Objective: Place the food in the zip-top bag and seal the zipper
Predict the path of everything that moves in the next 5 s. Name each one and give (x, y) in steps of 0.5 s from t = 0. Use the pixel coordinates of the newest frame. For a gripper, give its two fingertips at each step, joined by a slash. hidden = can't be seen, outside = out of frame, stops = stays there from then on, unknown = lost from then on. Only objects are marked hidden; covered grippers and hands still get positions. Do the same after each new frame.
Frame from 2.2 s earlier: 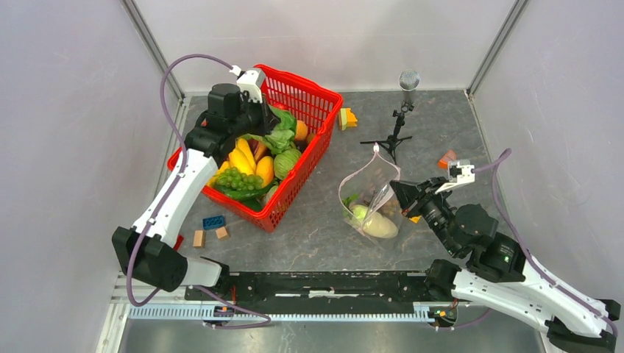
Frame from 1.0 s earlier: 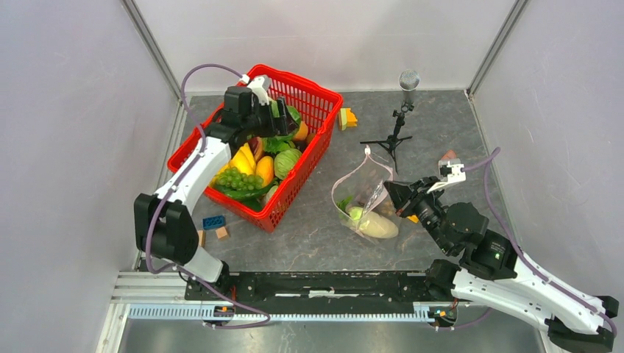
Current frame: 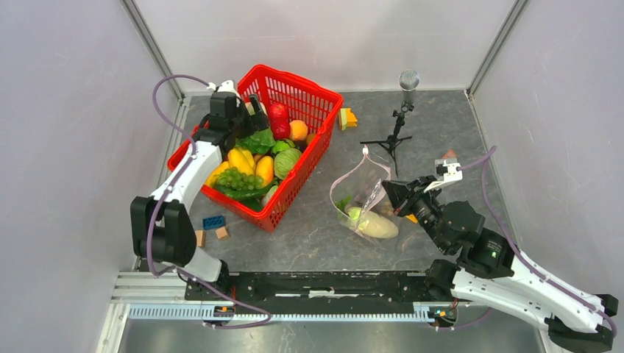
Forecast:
green napa cabbage: (257, 129) (258, 128) (259, 127) (261, 121) (275, 129) (303, 188) (307, 198) (315, 201) (322, 204) (328, 205) (330, 207)
clear zip-top bag: (365, 198) (363, 199) (363, 199) (363, 199) (362, 199) (359, 202) (358, 205) (362, 206) (366, 211) (370, 211) (371, 211)
robot's left gripper: (244, 128)/(267, 120) (247, 133)/(263, 128) (253, 134)/(256, 133) (255, 125)/(255, 125) (269, 130)/(269, 130) (296, 188)/(296, 188) (300, 198)/(300, 199) (308, 200)/(308, 200) (316, 200)/(316, 200) (320, 201)/(320, 201) (323, 206)/(323, 206)
robot's right gripper: (384, 180)/(384, 180) (379, 182)/(379, 182) (380, 181)/(380, 181) (380, 182)/(380, 182) (379, 181)/(379, 181) (369, 181)/(369, 181) (353, 181)/(353, 181) (347, 188)/(347, 188) (344, 194)/(344, 194) (350, 191)/(350, 191) (359, 188)/(359, 188)

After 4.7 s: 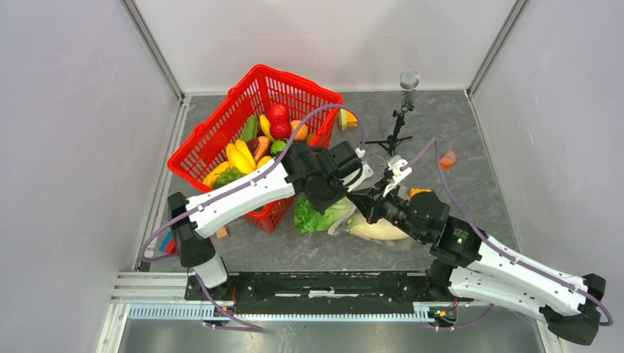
green napa cabbage: (330, 207) (330, 206) (344, 200) (357, 202) (363, 199) (368, 197) (367, 192) (364, 185) (344, 185) (330, 184) (335, 189)
clear zip-top bag: (371, 211) (372, 211) (374, 209) (383, 203) (387, 202) (389, 201) (386, 200) (377, 203) (357, 207) (349, 199) (354, 196)
white radish: (378, 227) (379, 226) (380, 224) (390, 222) (393, 221) (395, 221) (392, 222) (379, 229) (352, 231) (349, 220) (357, 215)
yellow toy block: (419, 202) (421, 202) (423, 202) (435, 200) (442, 199) (441, 200) (441, 200) (440, 199) hidden (440, 199) (440, 199)
robot's left gripper: (322, 207)/(323, 207) (323, 205)/(323, 205) (336, 193)/(341, 200) (332, 178)/(352, 203) (326, 194)/(347, 215) (335, 201)/(357, 214) (353, 196)/(353, 196) (353, 190)/(353, 190) (332, 185)/(332, 185) (325, 190)/(325, 190) (320, 194)/(320, 194)
robot's right gripper: (349, 193)/(349, 193) (354, 189)/(354, 189) (351, 193)/(351, 193) (369, 190)/(369, 190) (375, 187)/(375, 187) (379, 186)/(379, 186) (372, 186)/(372, 186) (363, 184)/(363, 184) (340, 182)/(340, 182) (342, 179)/(342, 179) (338, 185)/(338, 185)

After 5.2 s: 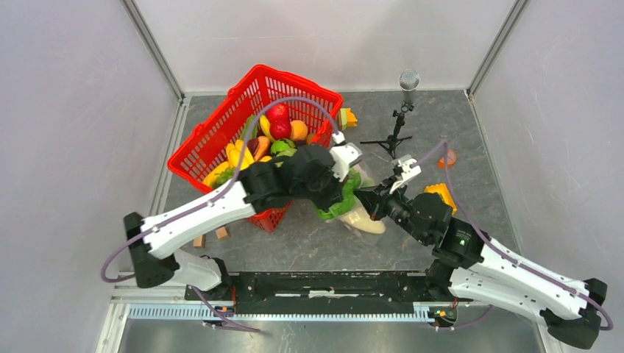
green napa cabbage: (343, 193) (373, 190) (368, 200) (362, 195) (394, 210) (418, 215) (421, 215) (422, 214) (422, 211) (412, 199) (400, 188)
clear zip-top bag: (359, 198) (395, 216) (389, 229) (373, 224) (402, 221) (428, 223) (432, 223) (433, 223) (436, 223) (422, 214) (399, 200)
white radish: (360, 217) (390, 241) (383, 253) (365, 245) (405, 243) (436, 247) (440, 248) (440, 248) (442, 247) (423, 239) (395, 228)
robot's left gripper: (342, 199)/(342, 199) (369, 193)/(369, 193) (377, 208)/(377, 208) (361, 166)/(378, 185) (325, 170)/(342, 187) (359, 202)/(373, 213) (375, 216)/(385, 218) (403, 206)/(411, 207) (412, 213)/(416, 213) (405, 205)/(405, 205) (379, 180)/(379, 180)
robot's right gripper: (355, 189)/(355, 189) (376, 189)/(376, 189) (376, 186)/(376, 186) (381, 189)/(381, 189) (409, 197)/(409, 197) (439, 199)/(439, 199) (442, 198)/(442, 198) (441, 198)/(441, 198) (440, 198)/(440, 198) (436, 196)/(436, 196) (411, 184)/(411, 184)

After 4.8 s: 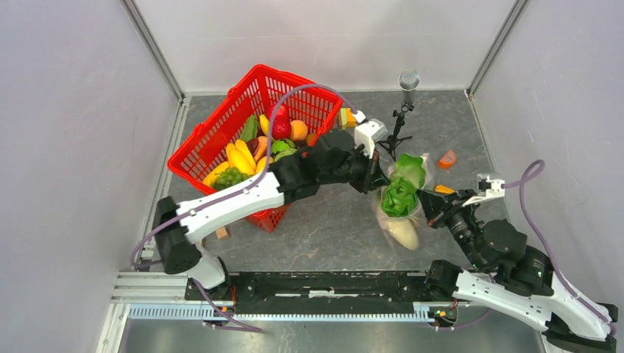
green napa cabbage: (403, 189) (396, 186) (396, 188) (379, 201) (367, 209) (363, 212) stops
clear zip-top bag: (403, 203) (394, 197) (392, 195) (381, 206) (373, 214) (370, 217) stops
white radish: (401, 230) (387, 226) (383, 223) (386, 231) (387, 235) stops
robot's left gripper: (390, 183)/(390, 183) (373, 182)/(373, 182) (365, 177)/(365, 177) (333, 194)/(350, 206) (288, 158)/(316, 169) (256, 139)/(283, 139) (271, 131)/(294, 128) (271, 127)/(292, 124) (272, 133)/(290, 130) (265, 123)/(283, 120) (276, 133)/(292, 133)
robot's right gripper: (418, 189)/(418, 189) (415, 178)/(415, 178) (418, 163)/(418, 163) (377, 172)/(377, 172) (365, 183)/(365, 183) (361, 188)/(361, 188) stops

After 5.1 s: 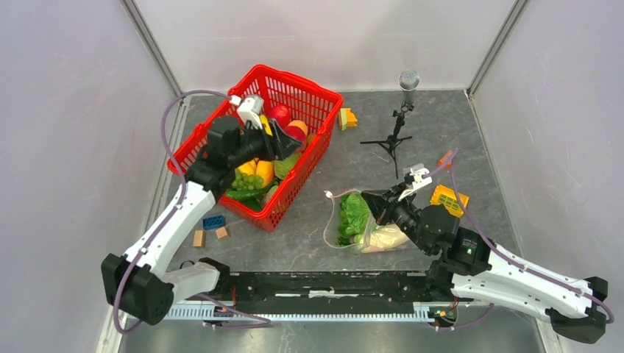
green napa cabbage: (361, 215) (358, 216) (357, 217) (358, 217) (359, 216) (359, 216) (361, 213) (363, 209) (364, 206) (369, 205) (380, 200)
clear zip-top bag: (369, 220) (357, 228) (349, 234) (352, 228) (353, 224) (353, 224) (358, 220) (361, 213) (368, 210) (370, 208) (380, 204)
red apple: (293, 137) (311, 167) (291, 172) (255, 166) (238, 163) (238, 163) (247, 165) (295, 174) (337, 193) (355, 189) (371, 195)
robot's left gripper: (286, 143)/(301, 143) (320, 178)/(331, 189) (286, 171)/(301, 181) (237, 165)/(258, 167) (230, 167)/(251, 168) (230, 167)/(252, 168) (239, 168)/(260, 171) (290, 173)/(305, 185) (333, 191)/(344, 208) (345, 187)/(360, 202) (368, 176)/(387, 197)
robot's right gripper: (363, 191)/(363, 191) (367, 187)/(367, 187) (330, 214)/(344, 205) (289, 245)/(309, 222) (294, 246)/(310, 226) (303, 232)/(310, 225) (314, 218)/(314, 218) (355, 188)/(355, 188) (361, 180)/(361, 180) (366, 176)/(366, 176) (389, 169)/(389, 169)

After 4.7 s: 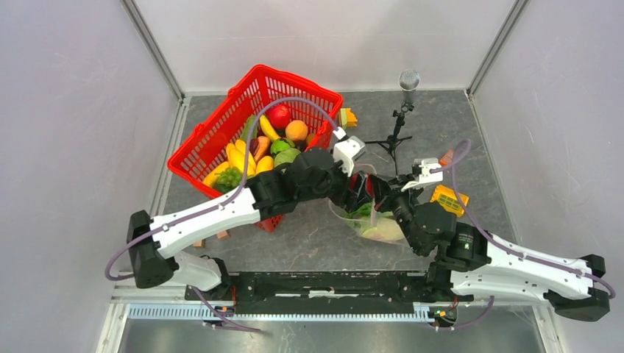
green napa cabbage: (371, 205) (388, 195) (393, 197) (388, 199) (384, 200) stops
clear zip-top bag: (371, 207) (388, 202) (393, 205) (385, 207) (383, 208) stops
white radish: (386, 229) (393, 228) (405, 232) (404, 233) stops
red apple: (363, 185) (378, 203) (380, 209) (372, 213) (368, 215) stops
green grape bunch: (239, 180) (239, 180) (239, 180) (239, 180) (239, 180) (239, 180) (241, 181) (242, 181) (245, 181) (247, 178) (248, 171)
robot's left gripper: (355, 184)/(371, 198) (373, 174)/(391, 196) (311, 137)/(337, 154) (242, 150)/(270, 152) (227, 158)/(254, 154) (214, 166)/(238, 152) (225, 165)/(243, 153) (222, 175)/(244, 160) (233, 169)/(245, 162) (235, 164)/(245, 158) (230, 146)/(239, 141)
robot's right gripper: (372, 173)/(372, 173) (408, 167)/(408, 167) (416, 169)/(416, 169) (385, 175)/(385, 175) stops

